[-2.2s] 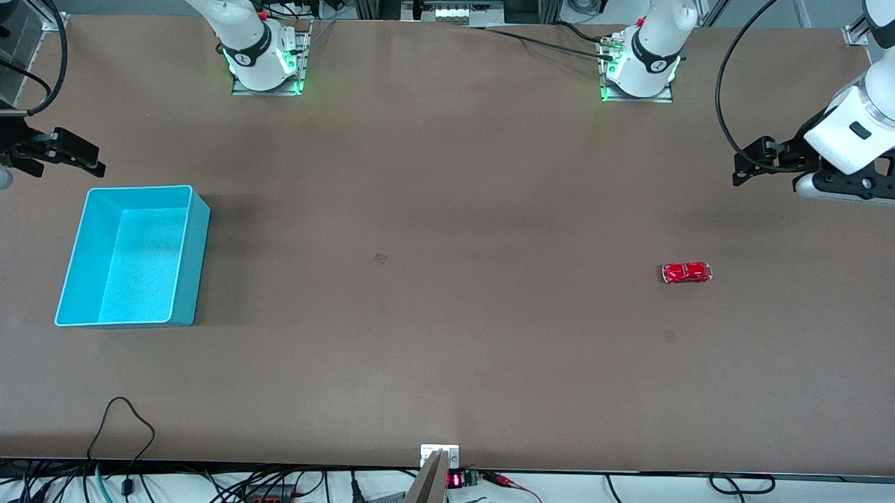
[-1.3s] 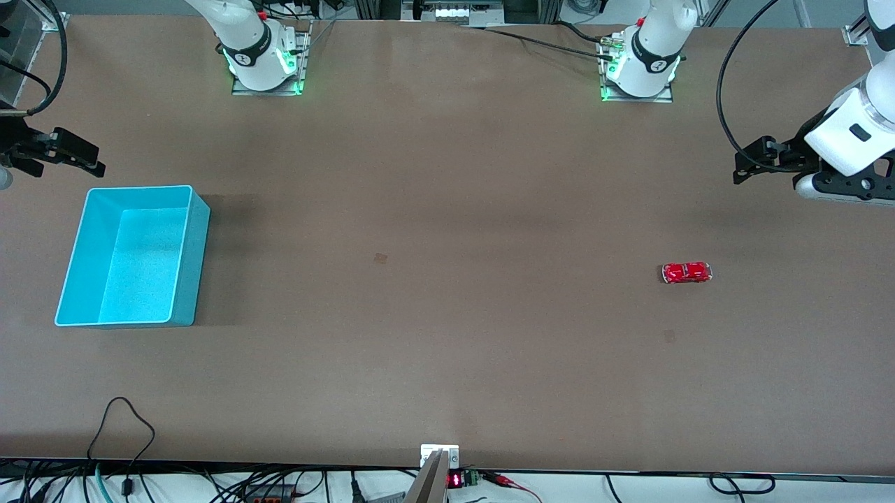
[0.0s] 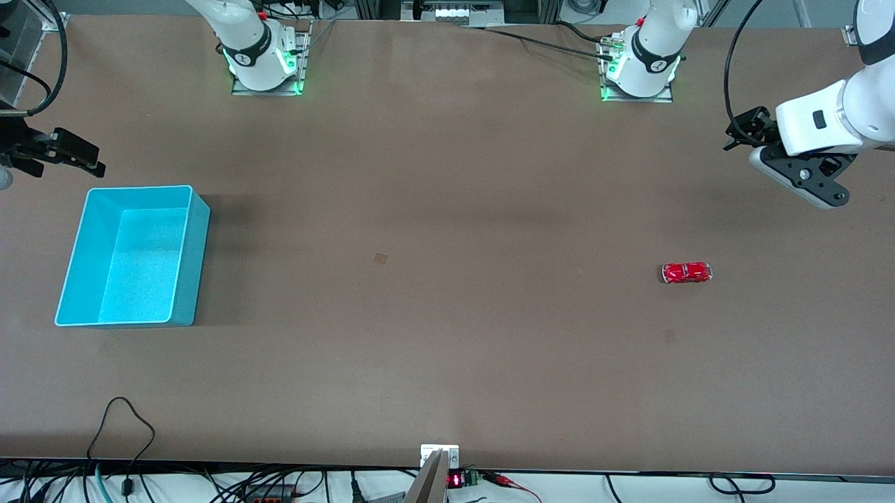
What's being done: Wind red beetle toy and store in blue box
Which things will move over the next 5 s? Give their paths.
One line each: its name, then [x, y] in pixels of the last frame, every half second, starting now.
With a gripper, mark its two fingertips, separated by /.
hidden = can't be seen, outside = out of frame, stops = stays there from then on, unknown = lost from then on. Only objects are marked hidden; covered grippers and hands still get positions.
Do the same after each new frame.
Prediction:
red beetle toy car: [687, 272] [687, 272] [687, 272] [687, 272] [687, 272] [687, 272] [687, 272] [687, 274] [688, 275] [697, 274] [724, 272]
robot's left gripper: [729, 146]/[774, 174] [740, 170]/[772, 210] [741, 216]/[757, 259] [730, 244]/[740, 284] [707, 255]/[715, 292] [693, 250]/[700, 286] [700, 254]/[705, 289] [692, 264]/[694, 281] [693, 265]/[695, 280] [699, 265]/[701, 280] [731, 263]/[732, 278]

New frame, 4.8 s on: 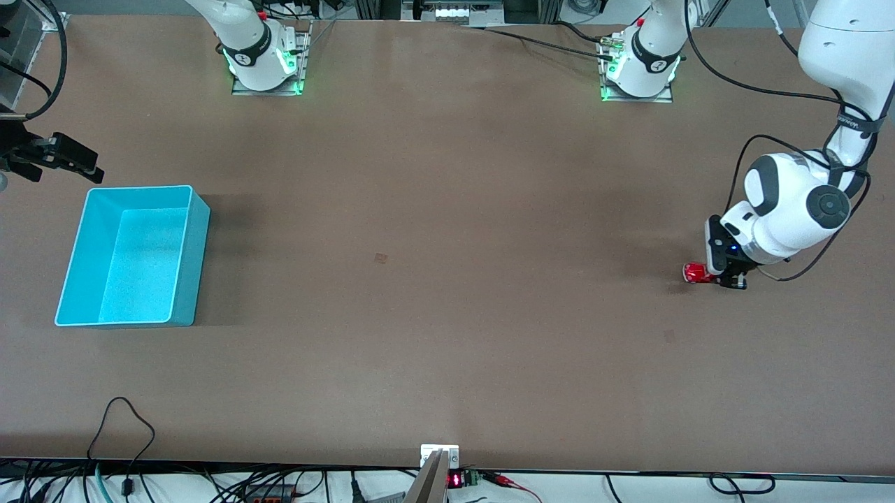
red beetle toy car: [706, 272] [743, 272] [747, 273] [746, 274] [744, 273] [658, 267] [518, 259] [364, 250] [253, 242] [232, 240] [232, 240]
robot's left gripper: [714, 264]/[715, 279] [749, 264]/[750, 278] [753, 264]/[754, 279] [754, 265]/[756, 280] [754, 265]/[755, 280] [748, 256]/[751, 290] [779, 233]/[782, 272] [819, 213]/[827, 257] [828, 197]/[845, 240] [824, 189]/[849, 229] [791, 172]/[829, 207]
robot's right gripper: [42, 177]/[98, 178] [42, 177]/[98, 178] [43, 177]/[100, 178] [43, 177]/[99, 178] [45, 178]/[101, 179] [46, 179]/[101, 180] [46, 180]/[102, 180] [47, 181]/[103, 181] [47, 182]/[103, 182] [61, 192]/[113, 192] [82, 196]/[133, 194]

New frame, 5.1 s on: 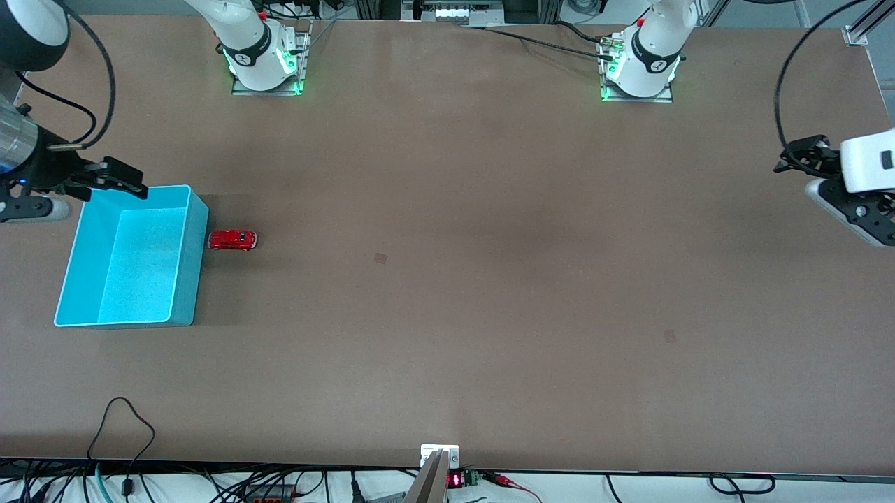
red beetle toy car: [232, 240] [232, 240] [232, 240] [232, 240] [232, 240] [232, 240] [232, 240] [232, 240] [232, 240] [202, 248] [170, 256]
robot's left gripper: [778, 168]/[821, 200] [747, 166]/[803, 175] [751, 172]/[804, 177] [745, 171]/[800, 178] [744, 173]/[798, 179] [743, 173]/[798, 180] [744, 185]/[799, 192] stops
robot's right gripper: [92, 196]/[144, 193] [129, 215]/[178, 209] [164, 245]/[202, 225] [202, 253]/[222, 219] [223, 258]/[229, 222] [239, 259]/[240, 225] [242, 257]/[241, 223] [240, 256]/[240, 224] [240, 251]/[240, 233] [232, 272]/[236, 253] [186, 287]/[205, 273]

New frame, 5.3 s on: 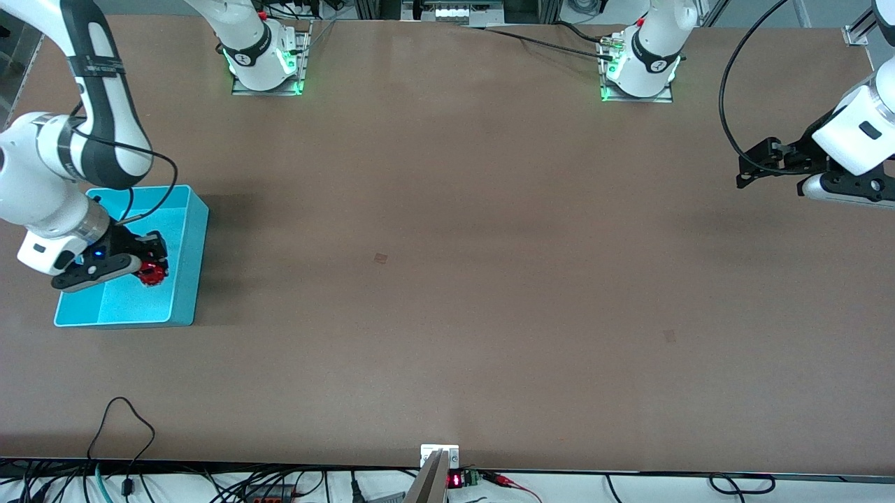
robot's right gripper: [144, 274]/[166, 267] [129, 259]/[150, 257] [130, 274]/[150, 273] [138, 272]/[157, 271] [145, 272]/[164, 271] [110, 279]/[149, 278] [82, 269]/[125, 267] [54, 234]/[104, 233] [29, 193]/[83, 193] [40, 187]/[96, 187] [40, 167]/[96, 168]

